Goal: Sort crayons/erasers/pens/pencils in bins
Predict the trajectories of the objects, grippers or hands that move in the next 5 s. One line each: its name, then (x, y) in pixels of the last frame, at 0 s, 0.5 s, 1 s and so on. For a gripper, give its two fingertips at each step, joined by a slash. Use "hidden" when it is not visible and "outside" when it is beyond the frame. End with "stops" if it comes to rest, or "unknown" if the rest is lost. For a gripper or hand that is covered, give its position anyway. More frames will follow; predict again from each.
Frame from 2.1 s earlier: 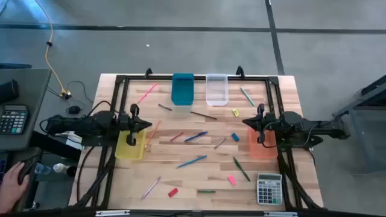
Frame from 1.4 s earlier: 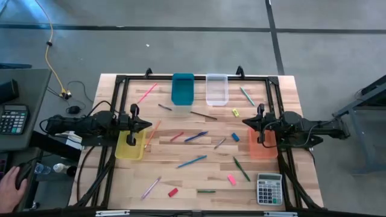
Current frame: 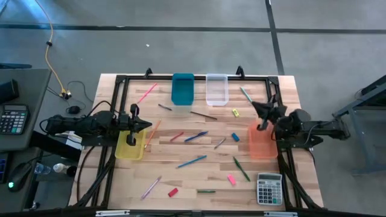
light teal pen: (247, 96) (247, 96) (247, 96) (247, 96) (247, 96) (247, 96) (247, 96) (247, 97) hidden hidden (215, 88)
robot's right gripper: (251, 101)/(251, 101) (255, 88)/(255, 88) (250, 78)/(250, 78) (245, 78)/(245, 78) (243, 86)/(243, 86) (244, 91)/(247, 89) (242, 94)/(245, 92) (242, 93)/(243, 93) (239, 87)/(239, 86) (221, 72)/(222, 72) (213, 81)/(213, 80)

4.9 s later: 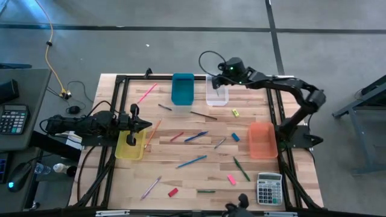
robot's left gripper: (152, 125)/(152, 125) (152, 125)/(152, 125) (152, 124)/(152, 124) (152, 124)/(152, 124) (150, 122)/(150, 122) (149, 121)/(149, 121) (160, 124)/(160, 124) (170, 128)/(170, 128) (174, 137)/(174, 138) stops
robot's right gripper: (213, 79)/(213, 79) (214, 83)/(215, 83) (213, 85)/(214, 84) (215, 88)/(217, 86) (214, 89)/(214, 89) (215, 109)/(215, 109) (214, 112)/(214, 112) (214, 114)/(214, 114) (213, 122)/(213, 122) stops

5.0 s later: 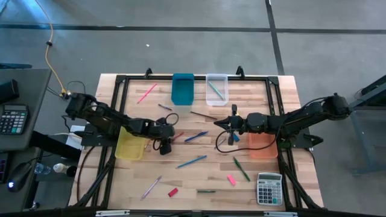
red crayon: (177, 137) (177, 137) (175, 136) (174, 134) (175, 130) (176, 125) (177, 119) stops
robot's left gripper: (173, 136)/(174, 140) (172, 138)/(172, 140) (171, 139)/(171, 139) (169, 135)/(169, 136) (174, 130)/(174, 131) (177, 125)/(177, 125) stops
robot's right gripper: (213, 123)/(213, 123) (213, 123)/(213, 123) (213, 123)/(213, 123) (214, 121)/(214, 121) (215, 122)/(215, 122) (215, 121)/(215, 121) (195, 121)/(196, 117) (184, 124)/(185, 117) (179, 123)/(180, 116) stops

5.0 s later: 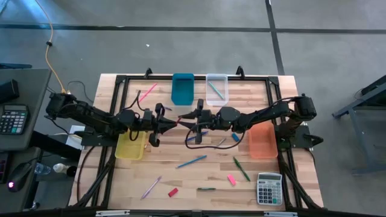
red crayon: (178, 121) (180, 122) (180, 121) (180, 119) hidden hidden hidden hidden hidden (262, 133) (262, 133)
robot's right gripper: (178, 122)/(179, 118) (178, 120)/(179, 119) (178, 119)/(178, 118) (185, 118)/(185, 117) (225, 122)/(225, 122) (250, 126)/(250, 125) (254, 133)/(254, 133) (254, 133)/(256, 131) (257, 126)/(259, 125) (235, 118)/(235, 118) (217, 119)/(217, 119)

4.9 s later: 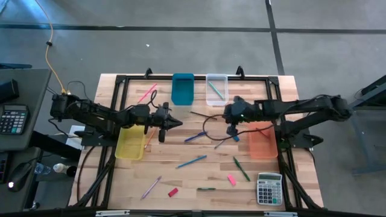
yellow eraser: hidden hidden (235, 113) hidden hidden hidden hidden hidden hidden hidden (208, 133)
robot's left gripper: (183, 124)/(183, 124) (182, 129)/(182, 129) (182, 134)/(182, 134) (181, 135)/(181, 135) (181, 135)/(181, 135) (181, 134)/(181, 134) (182, 134)/(182, 134) (182, 132)/(182, 132) (184, 130)/(184, 130) (189, 130)/(189, 133) (199, 133)/(199, 138)
robot's right gripper: (221, 117)/(221, 117) (212, 129)/(212, 129) (224, 134)/(224, 134) (230, 128)/(230, 128) (236, 114)/(236, 114) (235, 114)/(238, 111) (235, 116)/(239, 113) (235, 116)/(237, 115) (230, 119)/(232, 117) (214, 128)/(215, 126) (209, 135)/(209, 132)

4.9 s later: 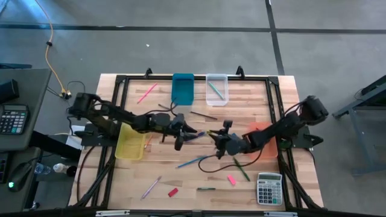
yellow eraser: (209, 133) (207, 133) (206, 134) hidden hidden hidden hidden hidden hidden hidden (139, 137)
robot's left gripper: (197, 132)/(197, 137) (203, 134)/(204, 139) (206, 136)/(206, 139) (206, 134)/(206, 134) (192, 130)/(192, 130) (155, 132)/(155, 133) (133, 141)/(133, 141) (133, 143)/(133, 143) (133, 139)/(134, 143) (147, 128)/(147, 131) (151, 100)/(151, 100)
robot's right gripper: (209, 134)/(210, 132) (207, 136)/(207, 134) (207, 136)/(207, 134) (207, 139)/(208, 134) (208, 137)/(210, 129) (208, 136)/(208, 132) (207, 135)/(207, 134) (207, 135)/(207, 135) (207, 135)/(207, 135) (206, 139)/(206, 139) (204, 139)/(204, 139)

